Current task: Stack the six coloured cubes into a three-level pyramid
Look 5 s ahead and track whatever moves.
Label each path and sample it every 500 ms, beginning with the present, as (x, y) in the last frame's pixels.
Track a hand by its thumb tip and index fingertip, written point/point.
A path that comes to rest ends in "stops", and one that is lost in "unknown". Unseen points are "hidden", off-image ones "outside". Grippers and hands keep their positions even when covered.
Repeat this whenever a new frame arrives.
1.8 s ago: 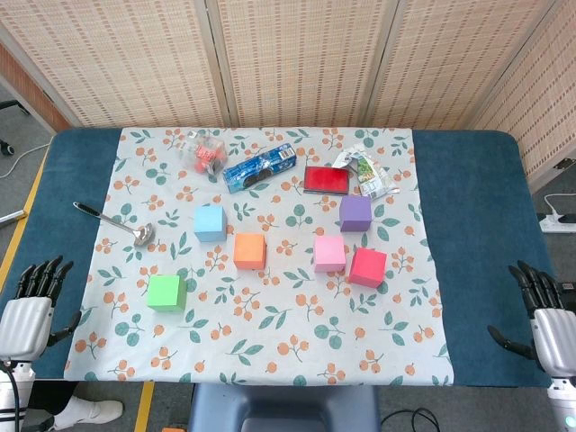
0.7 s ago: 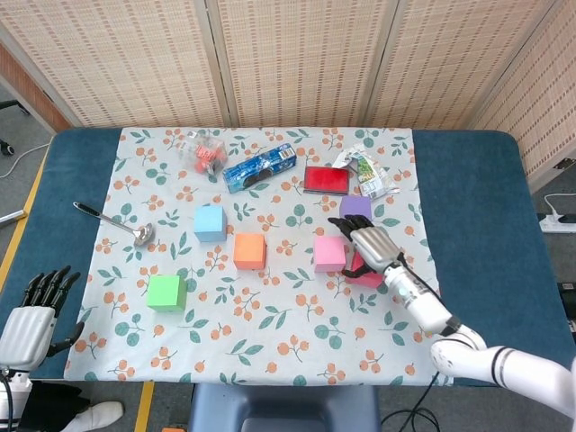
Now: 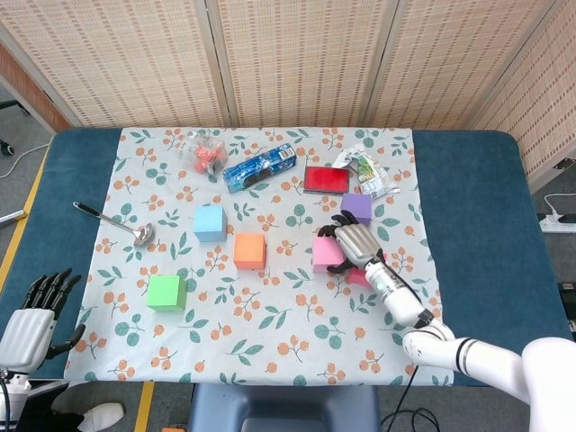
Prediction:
pink cube: (328, 254) (300, 256) (282, 251) (278, 250) stops
left robot hand: (85, 325)/(81, 274) (82, 327)/(77, 276) (77, 328)/(73, 278) (76, 328)/(71, 279) (76, 328)/(71, 279) (76, 329)/(71, 279) (75, 330)/(70, 280) (77, 328)/(73, 279) (87, 314)/(86, 265) (131, 268)/(142, 221) (172, 238)/(187, 194)
right robot hand: (328, 268)/(319, 234) (300, 270)/(289, 236) (282, 266)/(273, 232) (278, 265)/(269, 230) (277, 265)/(268, 230) (276, 265)/(267, 231) (274, 266)/(265, 232) (274, 266)/(263, 225) (280, 266)/(266, 215) (356, 251)/(354, 189) (400, 259)/(405, 196)

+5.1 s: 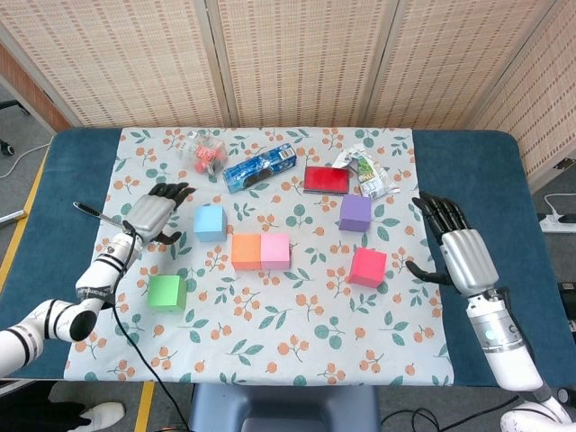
light blue cube: (211, 223) (211, 223) (211, 223) (202, 225) (198, 242) (212, 256) (217, 251) (219, 250) stops
left robot hand: (180, 233)/(195, 189) (199, 239)/(211, 198) (203, 235)/(214, 200) (197, 236)/(206, 205) (192, 255)/(202, 222) (205, 269)/(216, 237) (212, 265)/(223, 231) (214, 263)/(225, 230) stops
right robot hand: (406, 262)/(412, 199) (412, 267)/(417, 205) (417, 271)/(425, 210) (419, 275)/(428, 213) (422, 281)/(431, 218) (426, 283)/(436, 220) (430, 283)/(443, 220) (433, 283)/(447, 219) (436, 282)/(451, 219) (439, 282)/(453, 219) (442, 283)/(457, 218)

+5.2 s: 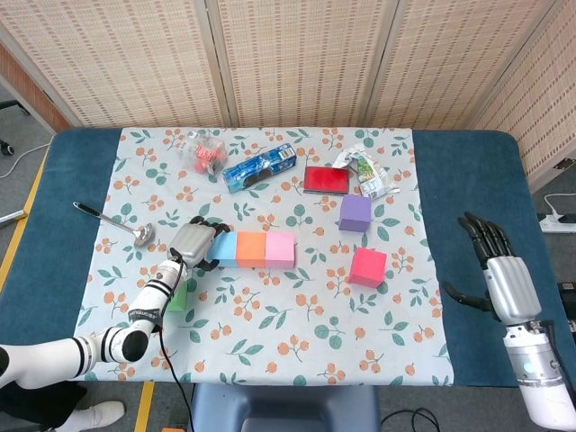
left robot hand: (218, 262)/(229, 229) (220, 260)/(230, 229) (220, 261)/(232, 223) (210, 257)/(223, 214) (193, 248)/(207, 204) (196, 243)/(209, 201) (212, 243)/(228, 202) (203, 240)/(217, 198) (163, 267)/(174, 223) (154, 309)/(164, 262) (157, 311)/(167, 267)

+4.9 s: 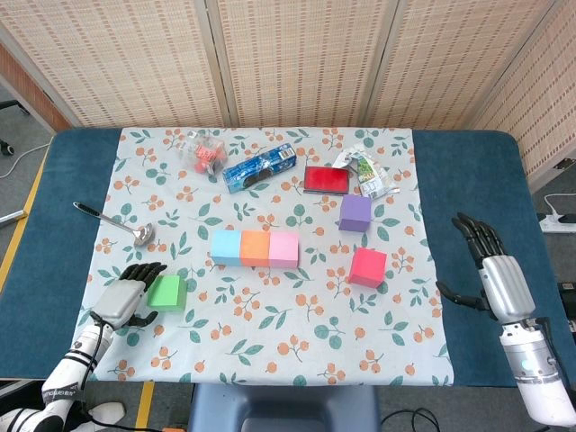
green cube: (167, 293) (167, 291) (191, 248) (229, 241) (237, 238) stops
left robot hand: (157, 312)/(167, 266) (159, 307)/(167, 272) (183, 264)/(193, 228) (222, 255)/(232, 219) (232, 251)/(240, 216) (232, 251)/(240, 217) (233, 252)/(241, 218) (233, 252)/(241, 217) (232, 253)/(243, 211) (232, 254)/(245, 208) (212, 257)/(223, 208)
right robot hand: (436, 283)/(452, 219) (436, 283)/(453, 220) (436, 286)/(452, 221) (441, 288)/(459, 224) (444, 288)/(461, 223) (445, 288)/(462, 222) (446, 287)/(463, 221) (446, 286)/(464, 221) (447, 286)/(465, 221) (448, 286)/(466, 221) (441, 288)/(454, 225)

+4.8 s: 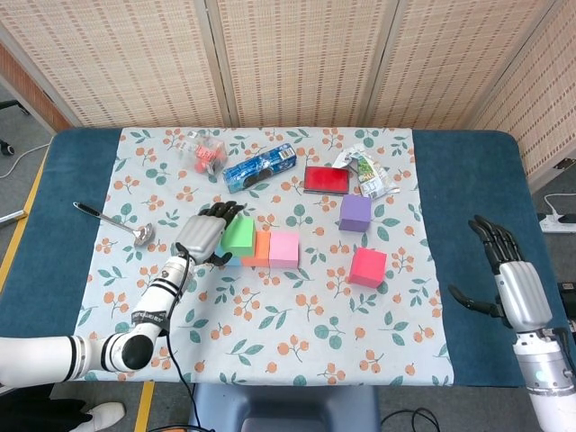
red cube: (367, 267) (367, 267) (367, 267) (367, 267) (367, 267) (353, 262) (329, 253) (288, 240) (280, 239) (274, 238) (270, 238)
left robot hand: (230, 254)/(244, 206) (185, 262)/(193, 210) (168, 284)/(175, 232) (163, 291)/(170, 239) (159, 294)/(166, 242) (153, 294)/(159, 243) (146, 295)/(151, 243) (140, 297)/(143, 245) (140, 301)/(141, 249) stops
right robot hand: (449, 286)/(468, 221) (429, 291)/(434, 230) (393, 291)/(393, 235) (374, 286)/(372, 239) (369, 285)/(366, 244) (356, 279)/(349, 240) (335, 269)/(323, 232) (297, 254)/(282, 218) (286, 253)/(273, 217) (280, 252)/(268, 216) (276, 253)/(264, 217)

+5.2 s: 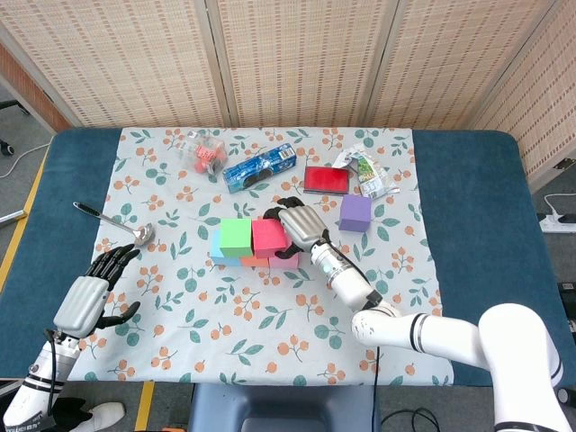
right robot hand: (275, 253)/(264, 217) (275, 253)/(264, 217) (274, 253)/(263, 213) (274, 253)/(261, 207) (275, 256)/(262, 207) (275, 255)/(262, 212) (274, 254)/(263, 215) (273, 255)/(262, 213) (273, 257)/(261, 207) stops

